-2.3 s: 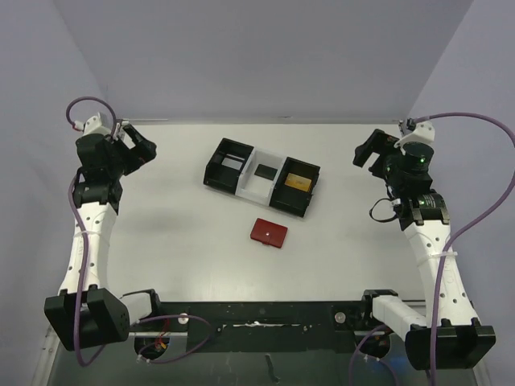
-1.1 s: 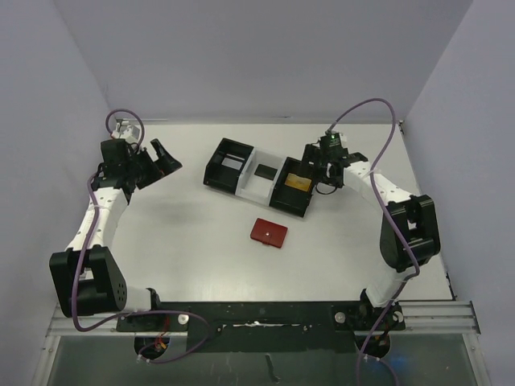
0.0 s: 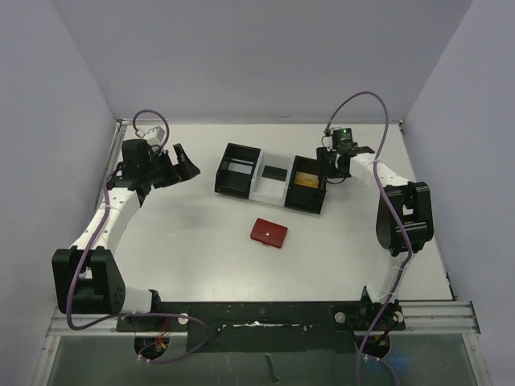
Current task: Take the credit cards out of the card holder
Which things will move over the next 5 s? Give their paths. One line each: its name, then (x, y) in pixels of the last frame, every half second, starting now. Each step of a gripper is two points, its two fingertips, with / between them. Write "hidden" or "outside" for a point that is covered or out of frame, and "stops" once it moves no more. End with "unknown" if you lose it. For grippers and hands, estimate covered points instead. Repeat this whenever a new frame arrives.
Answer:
black and white three-compartment tray: (271, 179) (271, 184) (272, 190) (271, 194) (268, 184) stops
red card holder: (269, 233) (269, 233) (269, 233) (269, 233) (269, 233) (269, 233) (269, 233) (268, 234) (268, 234) (267, 240) (266, 249)
silver credit card: (241, 167) (237, 177) (234, 187) (232, 192) (234, 176) (233, 180) stops
black credit card: (274, 173) (272, 178) (270, 184) (268, 187) (270, 179) (269, 180) stops
robot's left gripper: (178, 177)/(199, 170) (176, 180)/(197, 174) (178, 186)/(198, 179) (182, 186)/(202, 179) (184, 188)/(203, 181) (184, 187)/(203, 180) (184, 188)/(203, 181) (180, 192)/(199, 185) (198, 214)/(214, 208) (219, 234)/(233, 231) (235, 239)/(248, 238)
robot's right gripper: (320, 177)/(332, 176) (318, 178)/(324, 177) (317, 179)/(320, 178) (317, 179)/(320, 179) (318, 181)/(321, 182) (317, 177)/(320, 177) (312, 173)/(326, 173) (273, 206)/(286, 204) (271, 222)/(282, 220) (273, 240)/(278, 240) (278, 236)/(286, 238)

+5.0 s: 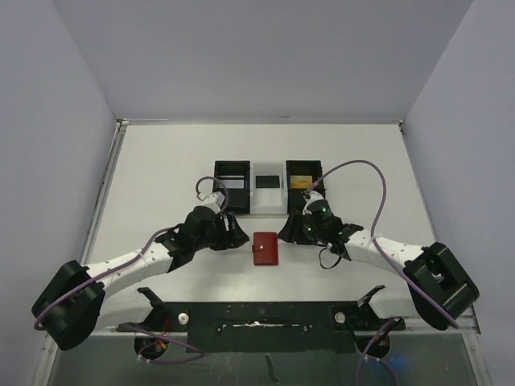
robot's left gripper: (235, 239)/(248, 238) (248, 240)/(259, 241) (255, 244)/(260, 245) (257, 245)/(261, 246) (252, 245)/(264, 246) (256, 243)/(269, 245) (257, 243)/(272, 247) (264, 243)/(269, 245) (258, 241)/(261, 242) (243, 244)/(258, 247) (246, 246)/(261, 248)
robot's right gripper: (278, 237)/(286, 238) (272, 239)/(280, 242) (270, 240)/(276, 243) (269, 242)/(273, 244) (270, 243)/(270, 243) (275, 242)/(276, 242) (277, 243)/(278, 243) (279, 242)/(279, 242) (280, 240)/(281, 241) stops

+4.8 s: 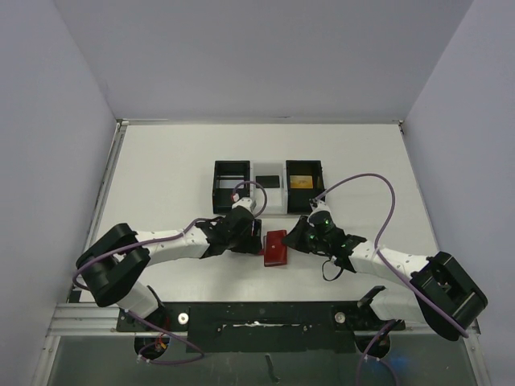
robot's left gripper: (246, 245)/(261, 247) (248, 245)/(259, 246) (256, 250)/(259, 250) (261, 247)/(261, 247) (265, 240)/(265, 240) (266, 235)/(266, 235) (248, 244)/(248, 244) (240, 250)/(240, 250) (240, 249)/(240, 249) (231, 244)/(245, 244) (244, 237)/(249, 237)
robot's right gripper: (283, 241)/(283, 241) (283, 241)/(285, 242) (283, 242)/(289, 244) (277, 236)/(292, 240) (272, 237)/(286, 241) (282, 231)/(298, 236) (281, 235)/(294, 239) (272, 241)/(280, 244) (252, 241)/(262, 243) (254, 242)/(263, 245) (253, 237)/(259, 239)

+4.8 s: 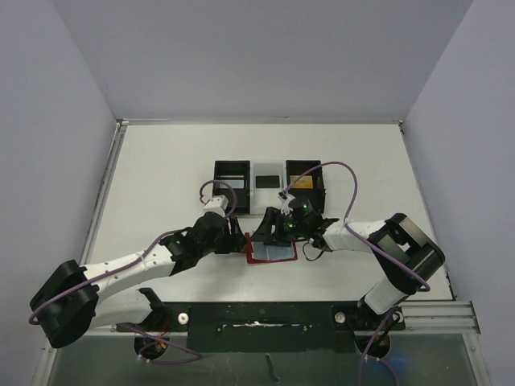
robot's left gripper: (233, 241)/(246, 241) (250, 237)/(253, 237) (262, 245)/(264, 245) (255, 248)/(256, 248) (252, 248)/(256, 249) (252, 248)/(254, 249) (251, 248)/(252, 249) (247, 250)/(249, 250) (243, 247)/(247, 248) (251, 248)/(254, 249) (251, 249)/(252, 249)
robot's right gripper: (251, 239)/(262, 242) (253, 236)/(261, 239) (252, 232)/(258, 234) (269, 225)/(282, 228) (278, 237)/(287, 239) (277, 242)/(280, 243) (266, 238)/(269, 238) (256, 236)/(261, 237) (260, 237)/(265, 238) (263, 244)/(268, 245) (263, 245)/(268, 246)

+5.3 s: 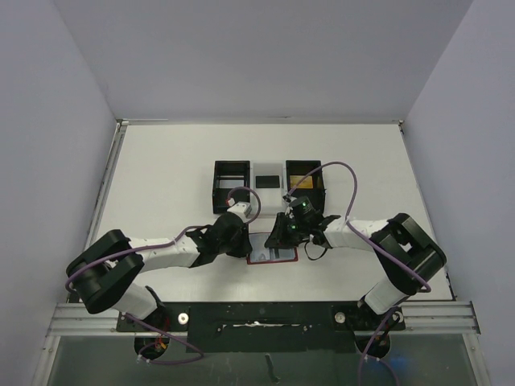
silver credit card: (260, 248) (263, 247) (268, 247) (271, 245) (270, 244) (270, 244) (270, 243) (275, 237) (287, 220) (297, 205) (289, 197)
robot's left gripper: (251, 249)/(251, 249) (251, 248)/(251, 248) (251, 248)/(251, 248) (246, 247)/(250, 247) (263, 246)/(264, 246) (259, 246)/(259, 246) (261, 245)/(261, 245) (259, 245)/(259, 245) (252, 235)/(262, 237) (256, 240)/(262, 240) (227, 218)/(242, 219)
robot's right gripper: (265, 246)/(266, 246) (268, 243)/(268, 243) (273, 244)/(273, 244) (275, 243)/(275, 243) (275, 240)/(275, 240) (273, 238)/(274, 239) (269, 241)/(269, 242) (275, 238)/(275, 238) (283, 222)/(283, 222) (298, 205)/(298, 205) (289, 200)/(289, 200)

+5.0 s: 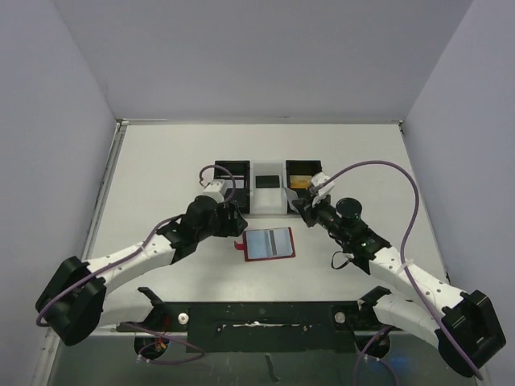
silver credit card: (292, 199) (248, 171) (225, 167) (227, 176) (229, 183) hidden hidden (232, 181) stops
robot's left gripper: (232, 222)/(246, 223) (177, 209)/(193, 201) (156, 195)/(176, 187) (153, 203)/(174, 196) (152, 203)/(173, 195) (152, 203)/(172, 195) (151, 203)/(172, 195) (159, 202)/(180, 196) (205, 204)/(221, 205) (246, 225)/(264, 227) (239, 225)/(256, 224)
robot's right gripper: (293, 201)/(293, 201) (251, 175)/(251, 175) (230, 170)/(230, 170) (229, 172)/(229, 172) (230, 174)/(230, 174) (229, 180)/(230, 174) (226, 185)/(228, 173) (229, 175)/(237, 159) (275, 190)/(300, 185) (284, 214)/(306, 216) (282, 224)/(303, 228)

